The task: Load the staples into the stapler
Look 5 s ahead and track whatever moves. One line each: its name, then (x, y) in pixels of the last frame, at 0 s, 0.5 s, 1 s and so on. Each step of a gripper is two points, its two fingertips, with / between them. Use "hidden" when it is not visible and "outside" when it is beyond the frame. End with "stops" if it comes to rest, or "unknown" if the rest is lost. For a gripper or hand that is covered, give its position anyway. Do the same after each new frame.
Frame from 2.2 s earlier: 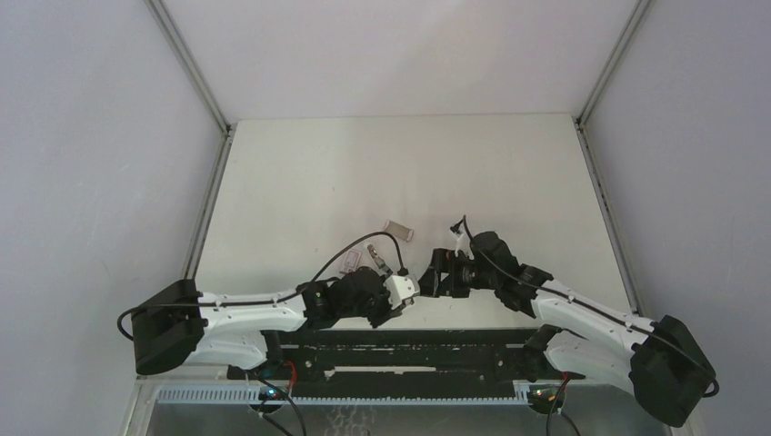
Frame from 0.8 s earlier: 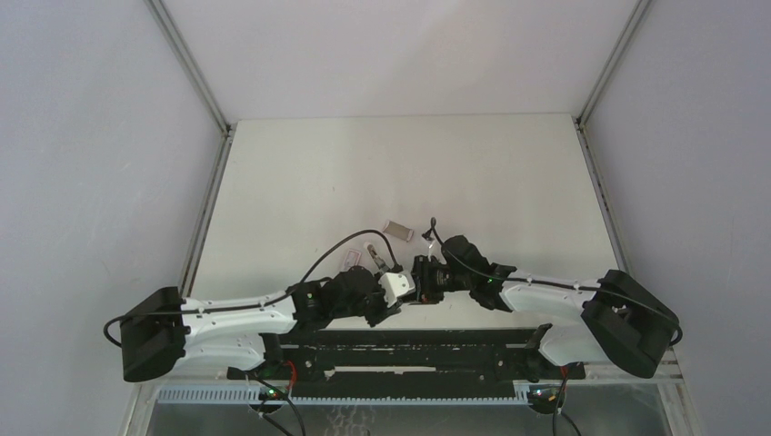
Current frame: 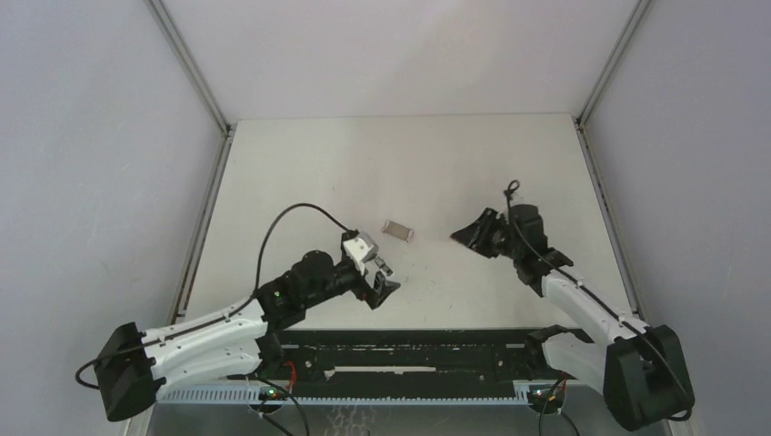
pink stapler: (463, 240) (494, 233) (499, 232) stops
robot's left gripper: (378, 256)/(399, 283) (359, 244)/(385, 259) (355, 242)/(382, 255) (361, 239)/(384, 247) (364, 240)/(386, 247) (369, 241)/(389, 249) (372, 242)/(392, 250) (375, 242)/(395, 251) (375, 242)/(397, 250) (378, 248)/(395, 255) (378, 250)/(393, 256)
robot's right gripper: (455, 236)/(460, 239) (489, 225)/(496, 231) (496, 219)/(517, 235) (506, 204)/(531, 218) (427, 256)/(446, 253) (390, 283)/(403, 278) (385, 279)/(394, 276) stops

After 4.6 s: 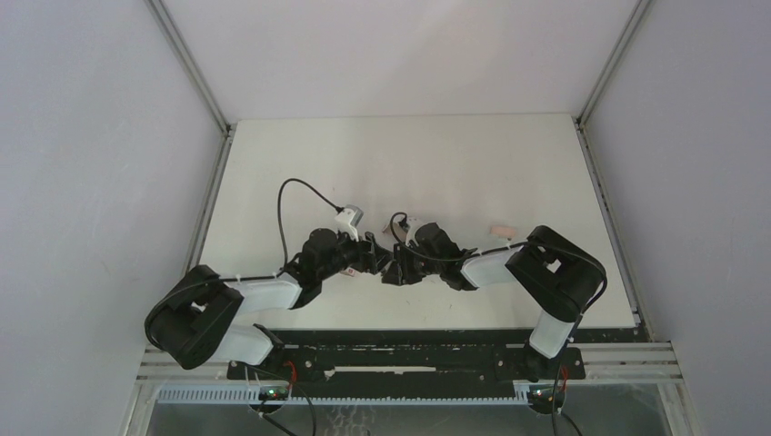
robot's left gripper: (378, 248)/(395, 255) (374, 250)/(392, 257) (340, 239)/(364, 240) (328, 241)/(353, 238) (334, 246)/(355, 242) (360, 255)/(371, 251) (375, 267)/(382, 264) (378, 265)/(382, 263) (381, 271)/(385, 269) (382, 267)/(385, 266) (381, 254)/(382, 255)
robot's right gripper: (384, 277)/(389, 276) (383, 278)/(389, 276) (377, 270)/(397, 260) (376, 272)/(392, 264) (388, 272)/(393, 269) (386, 272)/(390, 267) (385, 274)/(388, 268) (386, 280)/(388, 274) (386, 279)/(389, 273) (384, 282)/(398, 257) (393, 260)/(406, 244)

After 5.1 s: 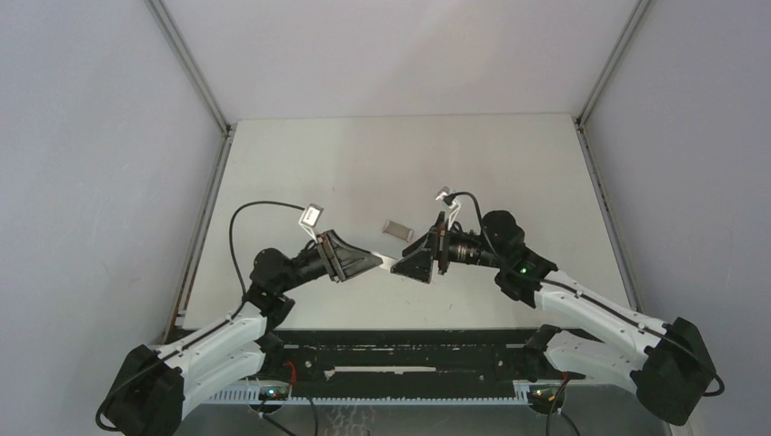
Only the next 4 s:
white stapler: (382, 260) (380, 266) (379, 269) (379, 269) (385, 267) hidden hidden (508, 261) (508, 261)
robot's left gripper: (382, 257)/(382, 258) (386, 271)/(386, 273) (386, 276)/(386, 278) (387, 274)/(387, 275) (387, 271)/(388, 273) (339, 229)/(359, 232) (301, 227)/(328, 220) (292, 225)/(320, 216) (224, 226)/(247, 205)
robot's right gripper: (391, 268)/(401, 253) (381, 291)/(385, 279) (382, 298)/(383, 295) (383, 293)/(387, 288) (387, 286)/(388, 284) (451, 241)/(458, 241) (504, 256)/(512, 258) (498, 252)/(525, 260) (531, 194)/(557, 206)

